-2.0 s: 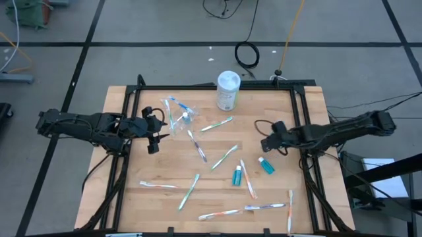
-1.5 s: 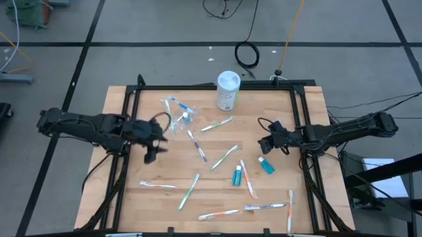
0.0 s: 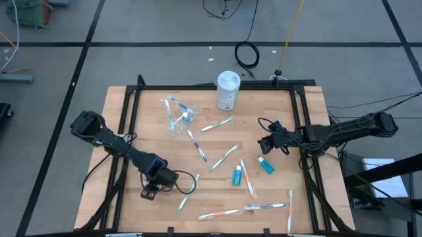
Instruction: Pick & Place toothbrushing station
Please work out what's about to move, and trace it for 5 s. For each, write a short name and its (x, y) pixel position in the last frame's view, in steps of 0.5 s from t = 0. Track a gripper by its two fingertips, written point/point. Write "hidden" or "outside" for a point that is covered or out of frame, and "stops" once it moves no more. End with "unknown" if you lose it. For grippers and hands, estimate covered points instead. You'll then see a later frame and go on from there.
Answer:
orange and white wrapped toothbrush: (159, 185) (159, 185) (158, 184) (158, 184) (177, 157) (190, 136) (201, 136) (212, 144) (216, 135) stops
robot's left gripper: (155, 182)/(151, 190) (147, 171)/(143, 179) (149, 169)/(145, 177) (151, 170)/(150, 172) (169, 150)/(169, 151) (184, 122)/(184, 123) (197, 129)/(196, 129) (210, 134)/(210, 134) (214, 124)/(214, 124) (213, 122)/(213, 122) (217, 123)/(217, 123)
robot's right gripper: (258, 141)/(261, 139) (258, 141)/(261, 139) (258, 141)/(261, 139) (258, 141)/(261, 139) (250, 130)/(253, 128) (235, 119)/(236, 115) (216, 126)/(216, 123) stops

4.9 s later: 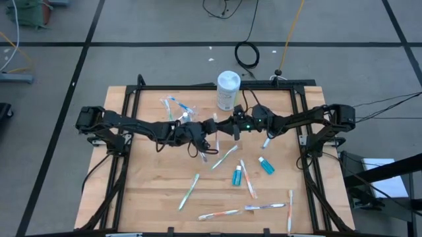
orange and white wrapped toothbrush: (216, 133) (217, 129) (217, 126) stops
robot's left gripper: (217, 124)/(217, 124) (215, 116)/(215, 116) (218, 116)/(217, 116) (218, 119)/(217, 119) (218, 121)/(217, 121) (213, 123)/(211, 128) (206, 120)/(205, 127) (221, 117)/(221, 124) (220, 114)/(221, 120) (214, 109)/(215, 115) (216, 113)/(216, 119)

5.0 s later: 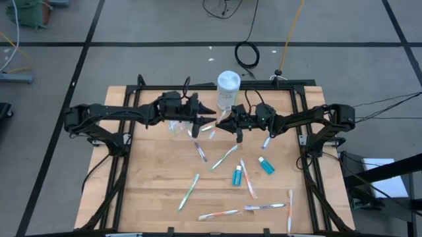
orange and white wrapped toothbrush: (218, 124) (218, 124) (218, 124) (218, 124) (218, 123) (206, 120) (187, 115) (173, 114) (169, 117) stops
robot's left gripper: (216, 113)/(216, 119) (218, 114)/(217, 124) (222, 113)/(222, 122) (222, 117)/(222, 120) (222, 118)/(222, 119) (216, 118)/(216, 118) (188, 102)/(188, 102) (174, 103)/(174, 104) (169, 109)/(169, 109) (165, 108)/(165, 109) (164, 109)/(164, 109)

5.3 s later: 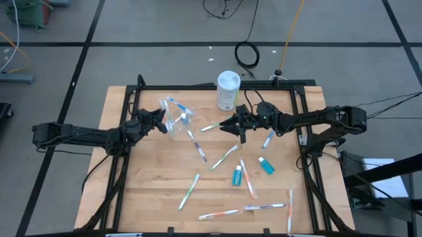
robot's left gripper: (163, 109)/(166, 110) (164, 107)/(168, 109) (164, 107)/(167, 109) (167, 110)/(168, 110) (167, 111)/(169, 112) (167, 111)/(169, 113) (168, 111)/(172, 114) (169, 111)/(173, 115) (171, 112)/(174, 117) (172, 114)/(176, 119) (172, 115)/(175, 121)

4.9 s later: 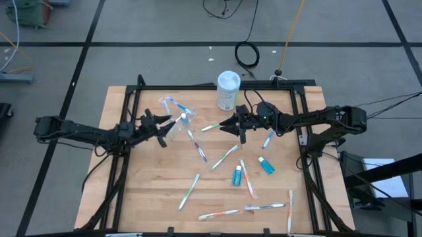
robot's left gripper: (173, 116)/(176, 122) (167, 111)/(172, 116) (165, 110)/(172, 116) (166, 108)/(174, 116) (172, 110)/(178, 120) (184, 124)/(187, 136) (189, 126)/(192, 138) stops
robot's right gripper: (220, 128)/(219, 124) (220, 128)/(219, 124) (220, 128)/(219, 124) (220, 128)/(219, 124) (220, 128)/(219, 124) (220, 128)/(219, 124) (220, 128)/(219, 124) (220, 129)/(220, 125) (230, 130)/(231, 128) (261, 131)/(264, 129) (278, 134)/(283, 134)

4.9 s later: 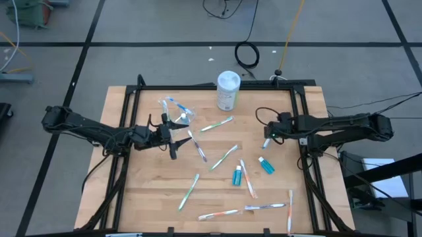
blue and white wrapped toothbrush: (270, 135) (270, 135) (269, 135) (263, 132) (257, 130) (249, 127) (237, 127) (211, 116) (187, 103) (184, 99) (187, 97)
robot's left gripper: (189, 126)/(192, 138) (189, 126)/(192, 138) (189, 126)/(192, 138) (189, 126)/(192, 138) (189, 126)/(192, 138) (189, 126)/(192, 138) (186, 122)/(189, 134) (180, 118)/(184, 130) stops
robot's right gripper: (277, 130)/(282, 130) (273, 133)/(278, 133) (271, 127)/(275, 128) (270, 130)/(274, 130) (267, 130)/(269, 130) (246, 122)/(246, 122) (236, 122)/(236, 122) (211, 119)/(211, 119) (186, 100)/(186, 100) (187, 91)/(187, 91) (188, 94)/(188, 94)

